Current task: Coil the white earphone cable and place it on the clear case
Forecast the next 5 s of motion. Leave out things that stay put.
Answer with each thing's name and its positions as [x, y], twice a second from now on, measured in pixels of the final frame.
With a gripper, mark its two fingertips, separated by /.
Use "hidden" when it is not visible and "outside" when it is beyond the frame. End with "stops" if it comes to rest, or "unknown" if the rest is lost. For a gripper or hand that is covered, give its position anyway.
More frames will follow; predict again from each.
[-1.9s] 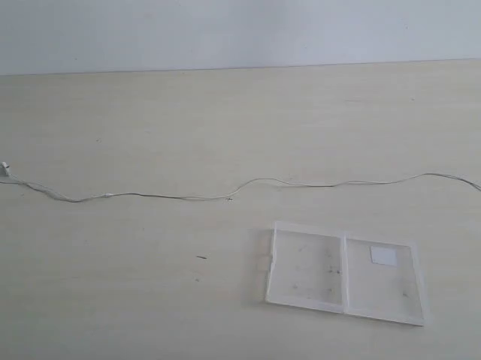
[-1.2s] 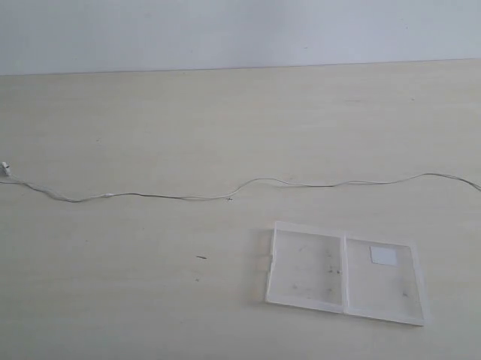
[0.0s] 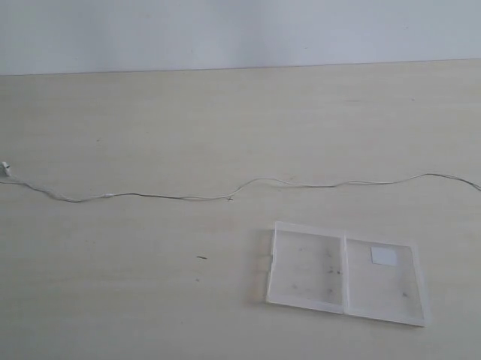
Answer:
white earphone cable: [234, 191] [234, 191] [234, 191] [234, 191] [234, 191] [234, 191] [234, 191] [234, 191] [233, 185] [231, 170] [226, 148]
right gripper: outside outside [277, 115]/[284, 110] [274, 177]/[281, 172] [267, 184]/[282, 173] [250, 201]/[265, 194] [250, 196]/[264, 193] [251, 198]/[264, 197] [253, 185]/[264, 187] [253, 168]/[257, 168] outside

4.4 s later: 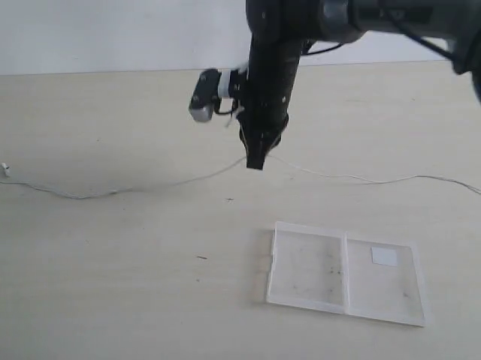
white earphone cable: [232, 174] [227, 152] [222, 130] [222, 110] [247, 103] [280, 112] [271, 112] [280, 124] [274, 126] [271, 129] [271, 132]

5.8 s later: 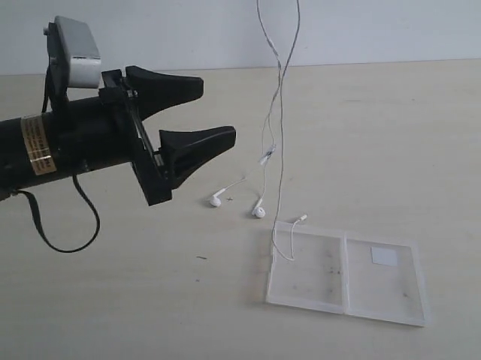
white earphone cable: [269, 137] [268, 137] [268, 138] [266, 139] [260, 142] [261, 144] [260, 141] [252, 132] [236, 119] [224, 105] [224, 90]
left gripper: [234, 137]/[202, 88] [273, 92]/[235, 52] [301, 83]/[262, 55] [302, 86]/[268, 61] [296, 76]/[280, 64] [297, 78]/[280, 65] [291, 75]/[284, 68] [274, 52]/[272, 48] [252, 21]/[250, 17] [241, 14]/[239, 10] [233, 13]/[231, 9]

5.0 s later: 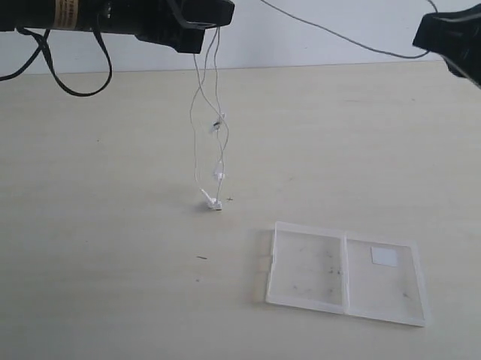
white earphone cable: [224, 90] [244, 83] [252, 80] [244, 84] [238, 88] [232, 92] [230, 92] [231, 93] [236, 93] stops
right gripper: [422, 27]/[427, 22] [417, 87]/[421, 82] [396, 136]/[399, 131] [351, 169]/[354, 164] [307, 159]/[309, 154] [267, 150]/[269, 145] [246, 149]/[248, 145] [235, 140]/[237, 136] [240, 120]/[242, 116] [246, 103]/[248, 100] [243, 69]/[245, 65]

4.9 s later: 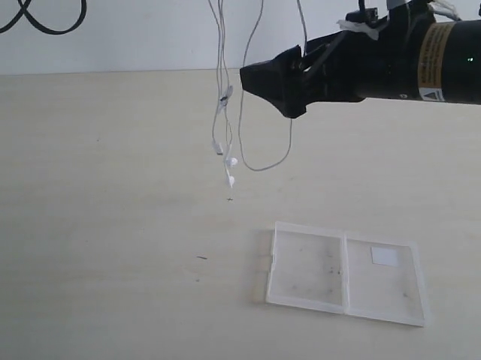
white earphone cable: [238, 92] [236, 93] [233, 86] [233, 79] [240, 78] [242, 81] [238, 81] [230, 74] [226, 67] [228, 65] [231, 62]
right gripper: [240, 79]/[243, 75] [251, 32]/[253, 27] [242, 63]/[243, 59] [231, 92]/[233, 88] [218, 86]/[235, 75] [203, 77]/[254, 52] [195, 60]/[248, 41] [209, 42]/[253, 31] [220, 38]/[259, 29] [219, 42]/[259, 32] [228, 48]/[265, 38]

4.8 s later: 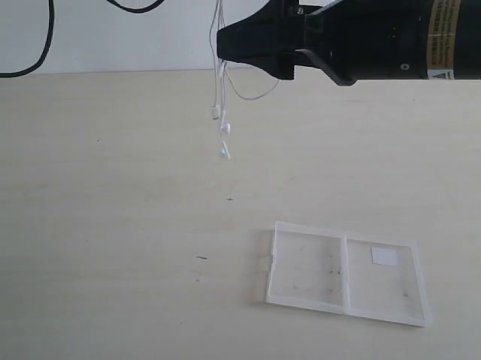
white earphone cable: [228, 63] [236, 61] [230, 61] [235, 61] [234, 59] [234, 60] [231, 60] [232, 61] [229, 63] [231, 65] [250, 63]
right gripper: [218, 44]/[259, 34] [243, 55]/[274, 43] [262, 34]/[293, 25] outside [340, 61]/[368, 51] [275, 57]/[335, 41] [219, 48]/[299, 29] [197, 36]/[275, 19] [180, 31]/[254, 19] [192, 19]/[218, 14] [219, 14]/[227, 11]

